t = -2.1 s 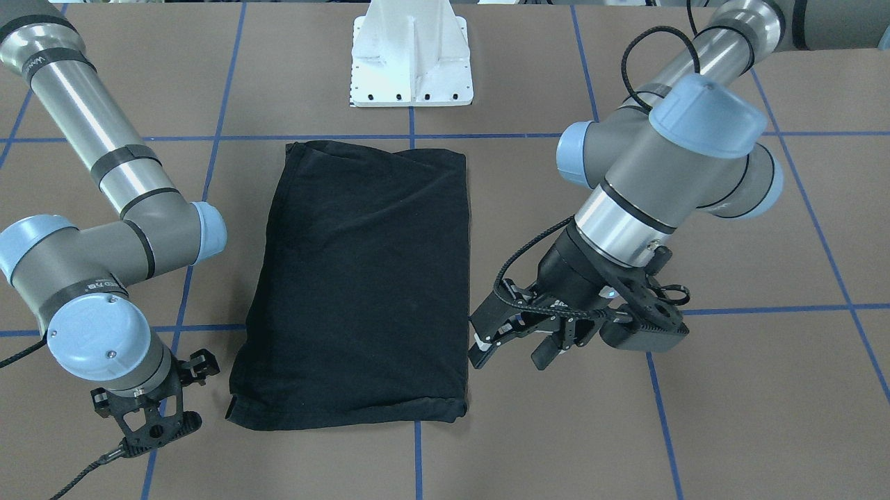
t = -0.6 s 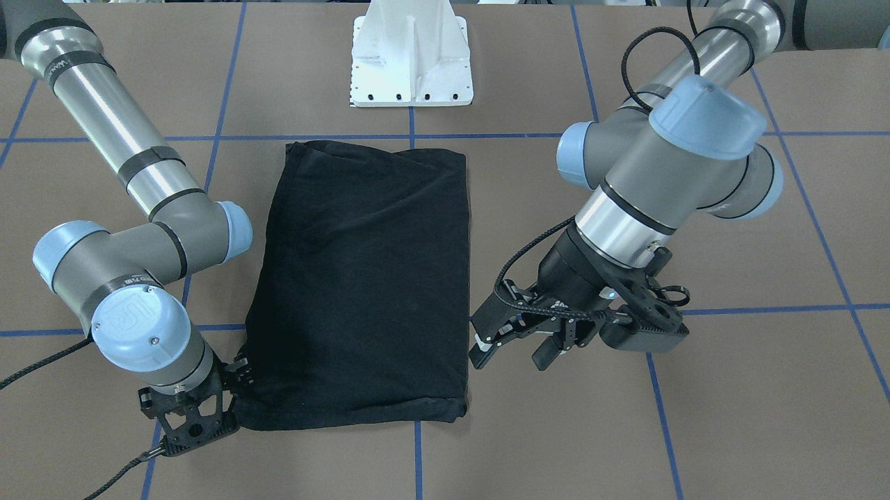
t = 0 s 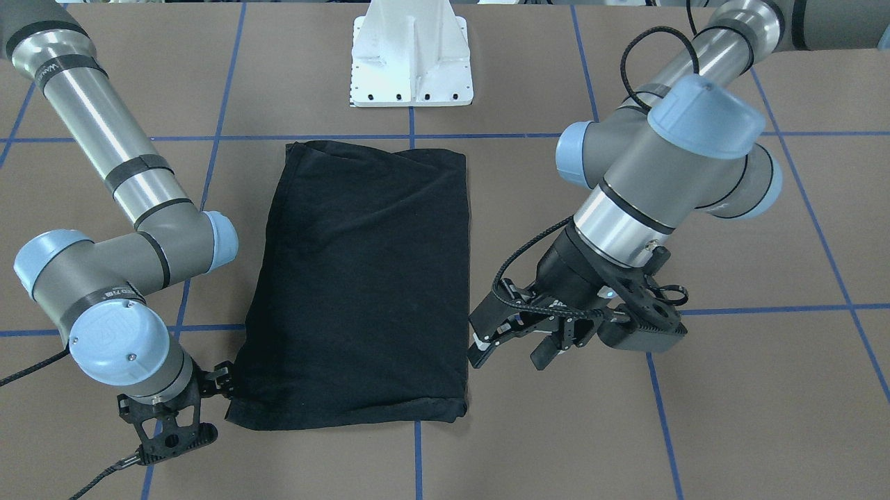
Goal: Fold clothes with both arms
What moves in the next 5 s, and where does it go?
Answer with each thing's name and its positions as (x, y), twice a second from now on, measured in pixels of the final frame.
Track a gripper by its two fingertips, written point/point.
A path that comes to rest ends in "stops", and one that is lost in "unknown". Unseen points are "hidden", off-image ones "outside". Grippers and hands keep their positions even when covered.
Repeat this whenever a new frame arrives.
robot's left gripper: (533, 365)/(475, 362) (533, 365)/(475, 362) (533, 365)/(474, 362) (532, 365)/(473, 361) (530, 364)/(472, 361) (530, 363)/(471, 360) (514, 318)/(462, 309) (521, 220)/(483, 210) (493, 163)/(461, 158) (477, 165)/(445, 164) (467, 162)/(435, 162)
robot's right gripper: (226, 390)/(167, 411) (237, 380)/(178, 400) (276, 326)/(219, 340) (269, 298)/(216, 309) (251, 291)/(198, 300) (255, 269)/(202, 277) (277, 227)/(223, 233) (289, 201)/(238, 209) (282, 186)/(239, 197) (286, 182)/(245, 193) (287, 182)/(246, 194)

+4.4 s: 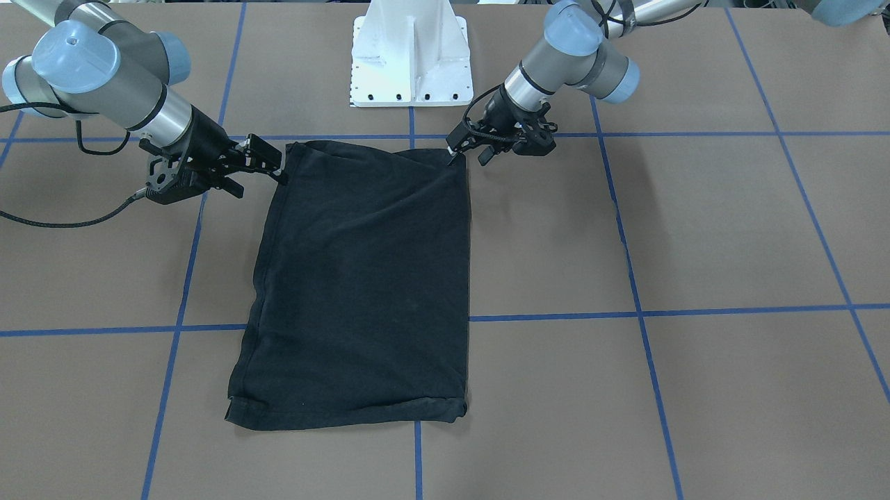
robot's left gripper: (478, 165)/(446, 164) (468, 163)/(436, 162) (458, 157)/(427, 156) (456, 158)/(427, 157) stops

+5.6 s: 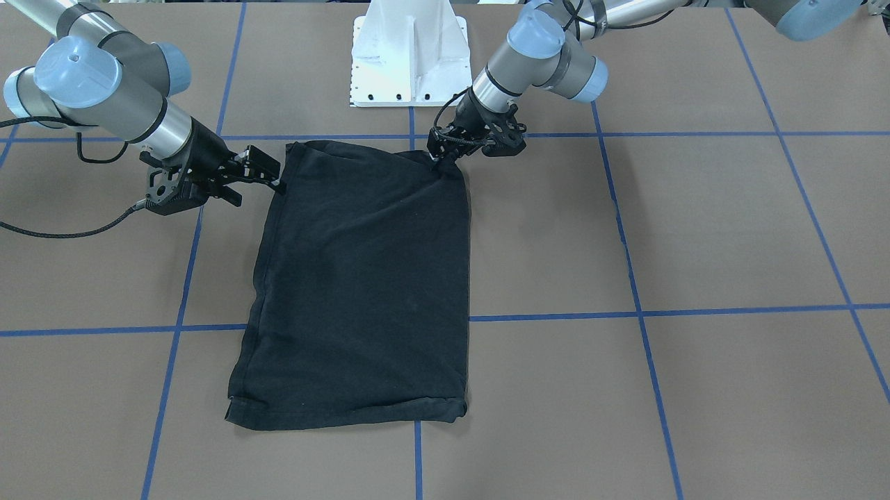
robot's left gripper: (445, 167)/(427, 168) (433, 161)/(432, 161) (433, 146)/(432, 146) stops
robot's right gripper: (284, 191)/(243, 202) (285, 191)/(245, 199) (319, 174)/(283, 173) (326, 156)/(289, 145) (330, 152)/(292, 137) (325, 158)/(288, 142) (324, 162)/(286, 146) stops

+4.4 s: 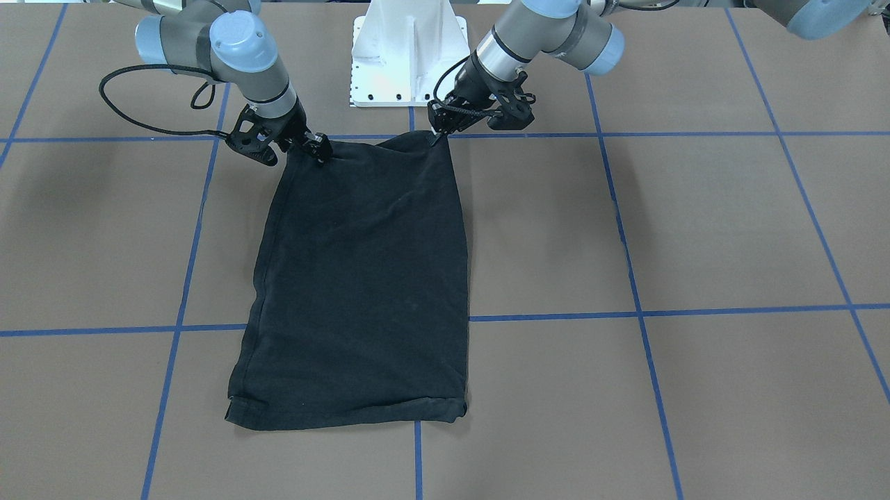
black folded garment: (360, 287) (360, 287) (360, 287) (360, 287) (360, 287) (361, 275) (363, 261) (364, 246) (370, 226) stops
robot's left gripper: (431, 145)/(430, 145) (430, 144)/(429, 144) (430, 144)/(429, 144) (430, 143)/(429, 143) (430, 143)/(429, 143) (430, 137)/(429, 137) (437, 131)/(435, 131) (454, 130)/(453, 130) (463, 111)/(462, 111) (465, 87)/(464, 87) (459, 96)/(458, 96)
robot's right gripper: (321, 163)/(288, 149) (318, 164)/(285, 150) (319, 162)/(289, 149) (317, 161)/(295, 151) (313, 155)/(311, 154) (316, 152)/(314, 152) (318, 128)/(316, 128) (317, 98)/(316, 97) (307, 86)/(305, 85) (307, 71)/(305, 71) (295, 74)/(294, 73)

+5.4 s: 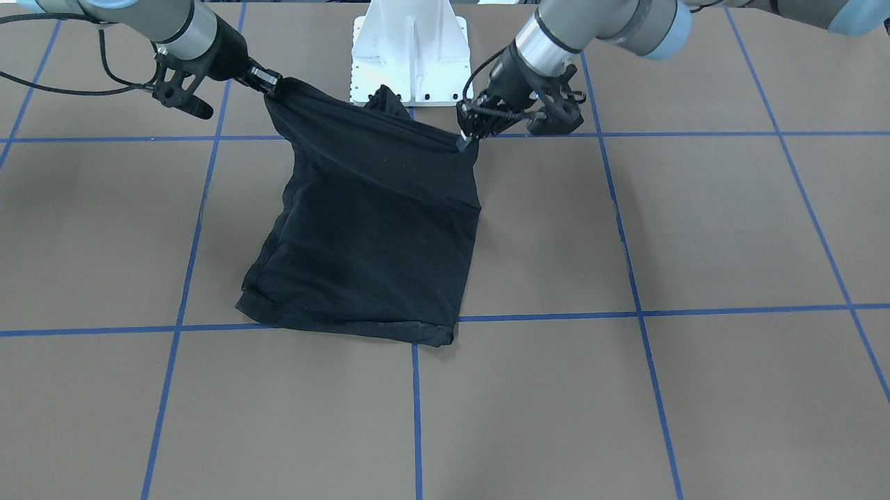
black folded garment: (373, 225) (372, 248) (370, 266) (366, 274) (362, 281) (355, 290) (343, 304) (330, 318) (319, 331) (316, 341) (314, 350)
robot's left gripper: (461, 149)/(460, 149) (463, 215)/(462, 215) (463, 265)/(461, 265) (434, 303)/(432, 303) (425, 331)/(423, 331) (412, 354)/(410, 355) (410, 375)/(408, 376) (408, 381)/(406, 381) (402, 392)/(401, 393) (398, 404)/(397, 405) (393, 419)/(391, 420)
robot's right gripper: (282, 96)/(281, 95) (275, 153)/(274, 153) (270, 204)/(269, 204) (276, 230)/(275, 229) (267, 253)/(266, 253) (261, 265)/(259, 264) (234, 291)/(233, 290) (204, 310)/(202, 309) (197, 336)/(195, 334) (201, 350)/(200, 349) (207, 373)/(205, 371)

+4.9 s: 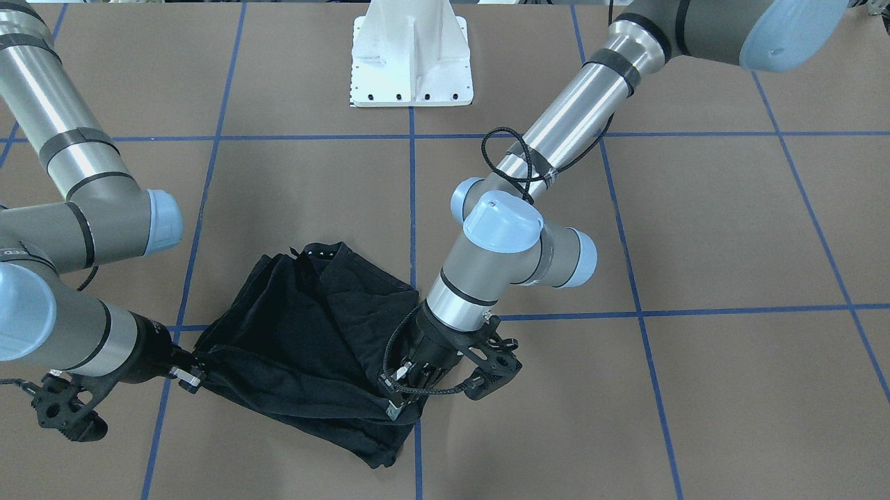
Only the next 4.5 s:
robot's left gripper: (395, 415)/(394, 416) (384, 427)/(382, 428) (410, 431)/(366, 453) (436, 422)/(381, 443) (506, 374)/(460, 391) (559, 352)/(519, 366) stops
robot's right gripper: (207, 367)/(206, 366) (203, 383)/(200, 381) (217, 397)/(183, 374) (276, 368)/(224, 347) (353, 325)/(297, 316) (415, 287)/(364, 288) (433, 285)/(388, 290) (430, 301)/(392, 307) (420, 306)/(392, 311) (411, 310)/(400, 312)

